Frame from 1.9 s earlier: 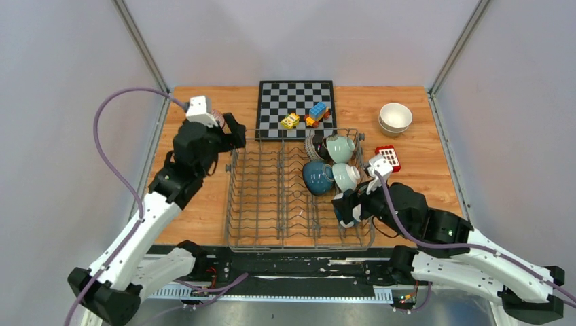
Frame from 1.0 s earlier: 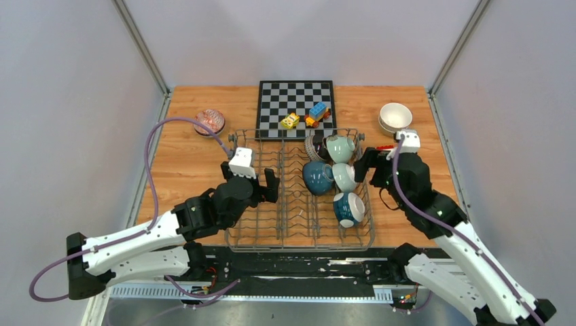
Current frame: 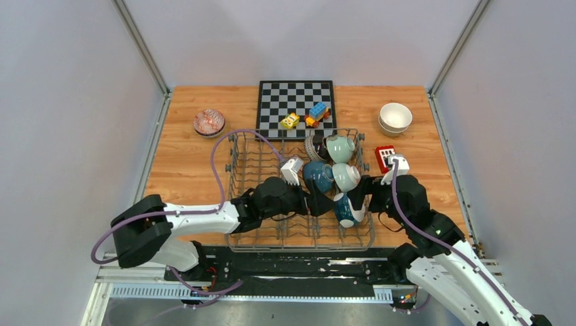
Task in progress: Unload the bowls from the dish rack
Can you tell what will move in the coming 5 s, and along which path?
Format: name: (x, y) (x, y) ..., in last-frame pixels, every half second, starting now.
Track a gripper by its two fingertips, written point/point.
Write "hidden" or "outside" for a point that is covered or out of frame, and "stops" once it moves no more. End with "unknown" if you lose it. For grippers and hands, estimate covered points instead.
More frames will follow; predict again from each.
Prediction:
robot's left gripper: (320, 201)/(336, 203) (330, 211)/(341, 212) (332, 217)/(342, 217) (337, 215)/(346, 215) (341, 214)/(347, 214) (343, 214)/(348, 214) (346, 215)/(348, 215) (347, 215)/(349, 215) (353, 212)/(353, 212) (353, 212)/(354, 212) (347, 214)/(353, 215)
robot's right gripper: (349, 192)/(371, 190) (356, 193)/(379, 195) (360, 193)/(383, 196) stops

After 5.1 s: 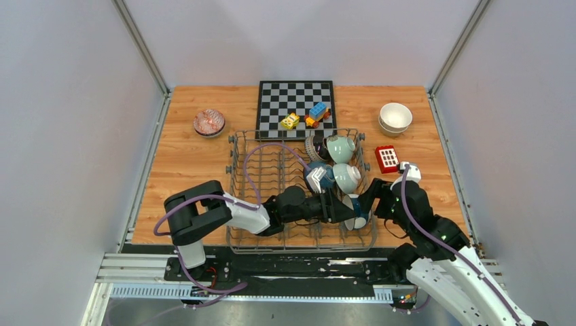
teal and white bowl: (356, 212) (356, 212) (356, 212) (355, 211) (355, 210) (356, 208) (330, 186) (292, 169) (280, 186) (281, 207) (283, 223)
robot's left gripper: (350, 213)/(357, 214) (357, 213)/(362, 214) (361, 216)/(361, 216) (361, 217)/(361, 217) (360, 215)/(360, 215) (362, 215)/(362, 215) (351, 206)/(351, 206) (293, 187)/(293, 187) (269, 203)/(269, 203) (272, 232)/(272, 232) (269, 238)/(269, 238)
robot's right gripper: (360, 196)/(381, 200) (361, 194)/(382, 197) (361, 194)/(382, 197) (362, 191)/(383, 194) (362, 189)/(384, 192) (363, 184)/(384, 185) (369, 164)/(391, 161) (342, 150)/(362, 142) (311, 162)/(331, 146) (316, 184)/(333, 165) (303, 207)/(314, 189)

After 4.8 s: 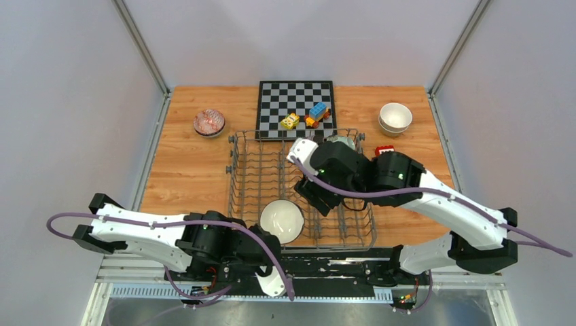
teal and white bowl: (282, 222) (284, 224) (282, 225) (282, 227) (285, 223) (303, 197) (317, 183) (319, 181) (316, 180) (315, 180) (311, 182)
robot's left gripper: (269, 236)/(269, 236) (270, 238)/(270, 238) (270, 241)/(270, 241) (269, 243)/(269, 243) (275, 232)/(269, 244) (274, 200)/(278, 234) (271, 180)/(298, 200) (282, 177)/(306, 176) (284, 176)/(298, 174) (291, 177)/(296, 177) (293, 178)/(293, 178)
robot's right gripper: (310, 202)/(322, 184) (294, 206)/(303, 194) (291, 208)/(298, 199) (290, 208)/(292, 205) (296, 204)/(296, 204) (314, 184)/(314, 184) (341, 171)/(341, 171) (338, 173)/(338, 173) (334, 174)/(334, 174) (333, 174)/(333, 174) (329, 175)/(331, 175)

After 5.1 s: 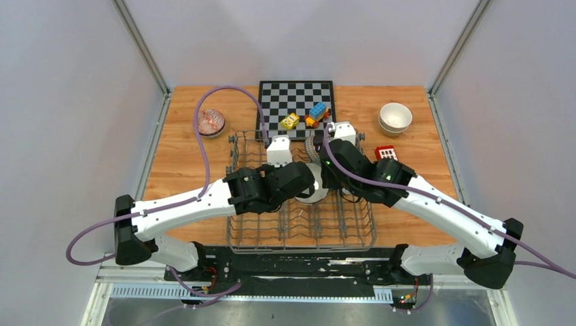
teal and white bowl: (310, 183) (264, 147) (196, 154) (194, 154) (193, 154) (193, 156) (192, 157) hidden (192, 157) stops
robot's left gripper: (291, 180)/(291, 180) (245, 149)/(245, 149) (179, 163)/(179, 163) (180, 167)/(181, 167) (178, 162)/(178, 162) (179, 167)/(179, 167) (170, 171)/(184, 158) (174, 151)/(196, 134) (269, 171)/(291, 173) (295, 179)/(312, 178) (300, 181)/(313, 177)
robot's right gripper: (322, 174)/(333, 172) (331, 173)/(353, 165) (336, 203)/(354, 192) (343, 200)/(362, 190) (348, 196)/(367, 185) (349, 195)/(369, 185) (350, 195)/(369, 184) (342, 186)/(361, 175) (333, 174)/(352, 169) (326, 172)/(342, 171) (326, 169)/(337, 170)

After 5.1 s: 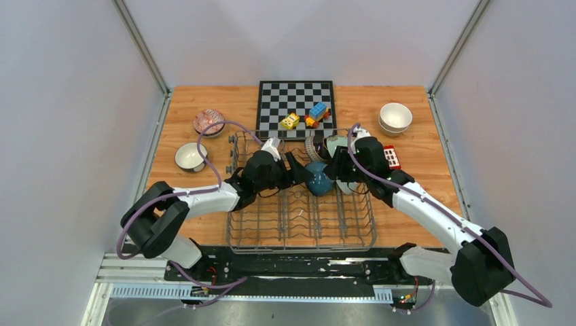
robot's left gripper: (300, 179)/(312, 174) (305, 178)/(314, 174) (309, 177)/(315, 174) (313, 176)/(316, 174) (313, 176)/(316, 174) stops
robot's right gripper: (324, 170)/(335, 170) (323, 172)/(330, 172) (323, 172)/(329, 173) (324, 171)/(330, 172) (324, 170)/(330, 171) (324, 168)/(330, 169) (323, 167)/(328, 168) (325, 166)/(333, 167) (328, 156)/(339, 157) (330, 158)/(341, 159) (332, 160)/(343, 160)

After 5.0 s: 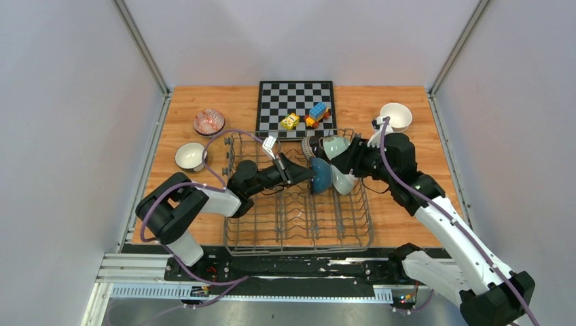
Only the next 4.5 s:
dark blue bowl with beige interior: (320, 176) (318, 176) (313, 174) (298, 182) (289, 200) (288, 218) (292, 231) stops
robot's left gripper: (316, 173)/(316, 173) (313, 173)/(313, 173) (310, 174)/(310, 174) (298, 179)/(298, 179) (291, 223)/(291, 223) (284, 242)/(284, 242) (283, 254)/(283, 254) stops
robot's right gripper: (332, 160)/(343, 160) (335, 161)/(345, 161) (339, 166)/(350, 165) (356, 177)/(369, 172) (350, 170)/(363, 165) (318, 191)/(328, 180) (305, 208)/(315, 194) (299, 216)/(306, 204) (303, 217)/(308, 210) (304, 215)/(304, 215)

